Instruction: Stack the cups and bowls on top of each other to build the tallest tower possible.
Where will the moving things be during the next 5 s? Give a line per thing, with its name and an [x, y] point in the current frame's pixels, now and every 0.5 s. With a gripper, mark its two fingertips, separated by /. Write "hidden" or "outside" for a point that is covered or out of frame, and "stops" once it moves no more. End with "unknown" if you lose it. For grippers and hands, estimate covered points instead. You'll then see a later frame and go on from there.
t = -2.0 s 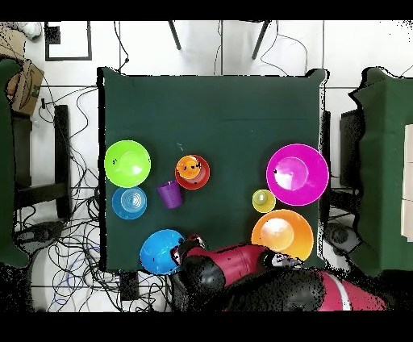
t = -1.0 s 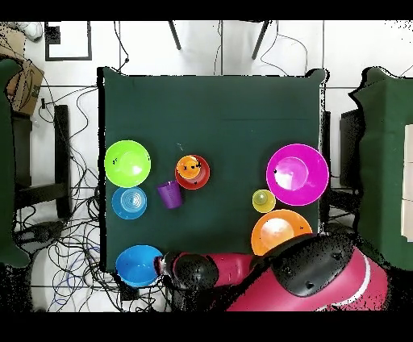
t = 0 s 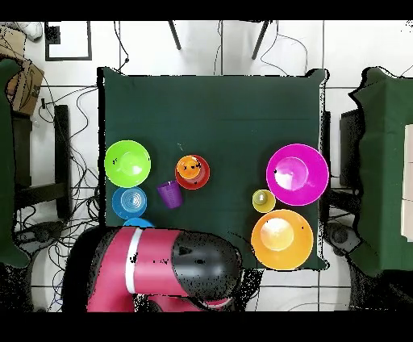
large blue bowl: [137, 241] [152, 233] [151, 241] [150, 242] [148, 247] [147, 248] stops
gripper: [153, 235]/[154, 234] [165, 216]/[177, 214] [172, 214]/[184, 212] [173, 214]/[184, 212] [169, 224]/[180, 220] [179, 237]/[190, 233] [170, 234]/[181, 229] [174, 225]/[185, 221] [188, 226]/[200, 222] [159, 229]/[171, 223] [142, 240]/[154, 235]

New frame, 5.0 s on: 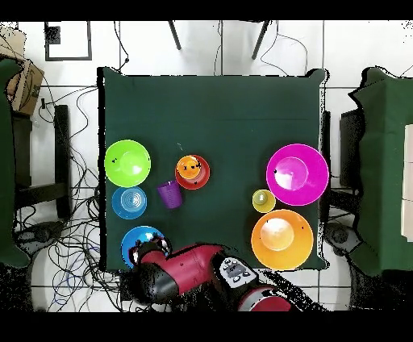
gripper: [142, 240]/[154, 235] [143, 248]/[155, 243] [150, 252]/[162, 248] [152, 252]/[164, 248] [153, 254]/[165, 250] [156, 251]/[167, 247] [157, 249]/[169, 245] [160, 242]/[172, 238] [159, 235]/[172, 232] stops

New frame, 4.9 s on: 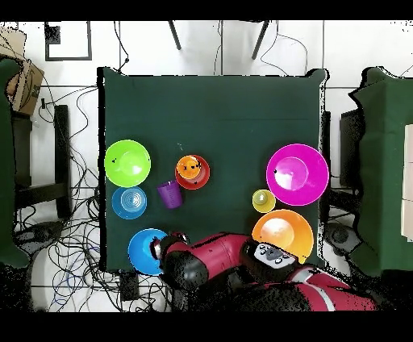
large blue bowl: [151, 252] [151, 252] [151, 252] [147, 249] [142, 245] [139, 243] [139, 243] [139, 245] [141, 247] [142, 246] [146, 244]
gripper: [158, 237]/[170, 233] [158, 239]/[169, 234] [159, 237]/[169, 233] [157, 236]/[167, 231] [159, 235]/[159, 235] [158, 234]/[158, 234] [158, 235]/[158, 235] [159, 238]/[159, 238] [162, 243]/[162, 243] [163, 244]/[163, 244] [166, 244]/[166, 244]

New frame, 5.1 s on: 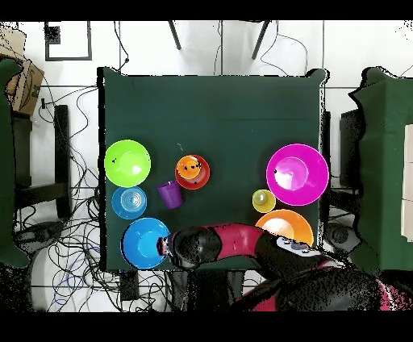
large blue bowl: [146, 243] [154, 242] [165, 246] [171, 255] [156, 243] [145, 239] [162, 242] [169, 244] [166, 235] [168, 221] [172, 201]
purple cup: [170, 195] [170, 195] [170, 195] [170, 195] [170, 195] [170, 195] [170, 195] [170, 195] [170, 195] [170, 195] [171, 184]
gripper: [167, 244]/[167, 244] [172, 247]/[172, 247] [182, 252]/[182, 252] [189, 257]/[189, 257] [174, 231]/[174, 231] [165, 229]/[165, 229] [182, 234]/[182, 234] [191, 240]/[191, 240] [187, 232]/[187, 232] [189, 217]/[189, 217] [192, 198]/[192, 198]

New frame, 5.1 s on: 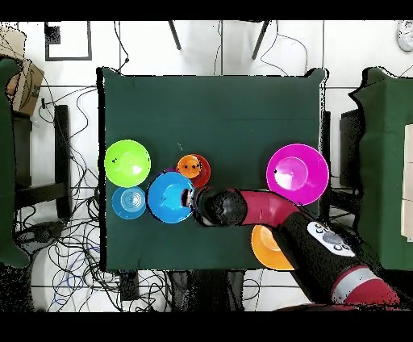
large blue bowl: [172, 197] [165, 179] [157, 169] [148, 165] [150, 158] [152, 154] [160, 154] [190, 158] [204, 169] [184, 182] [157, 187]
gripper: [192, 195]/[192, 195] [185, 180]/[185, 180] [180, 176]/[180, 176] [170, 171]/[170, 171] [175, 164]/[175, 164] [177, 159]/[177, 159] [185, 157]/[185, 157] [216, 161]/[216, 161] [228, 172]/[228, 172] [202, 186]/[202, 186] [174, 191]/[174, 191]

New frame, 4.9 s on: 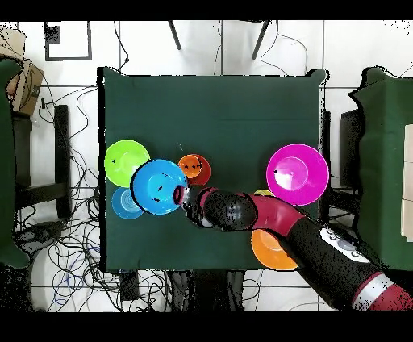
large blue bowl: [159, 187] [149, 187] [147, 185] [147, 181] [163, 176] [176, 178] [173, 180] [161, 181] [157, 178] [152, 181] [148, 184]
gripper: [179, 190]/[179, 190] [168, 192]/[168, 192] [168, 191]/[168, 191] [170, 186]/[170, 186] [184, 181]/[184, 181] [199, 182]/[199, 182] [198, 182]/[198, 182] [185, 182]/[185, 182] [180, 177]/[180, 177] [176, 179]/[176, 179] [171, 182]/[171, 182]

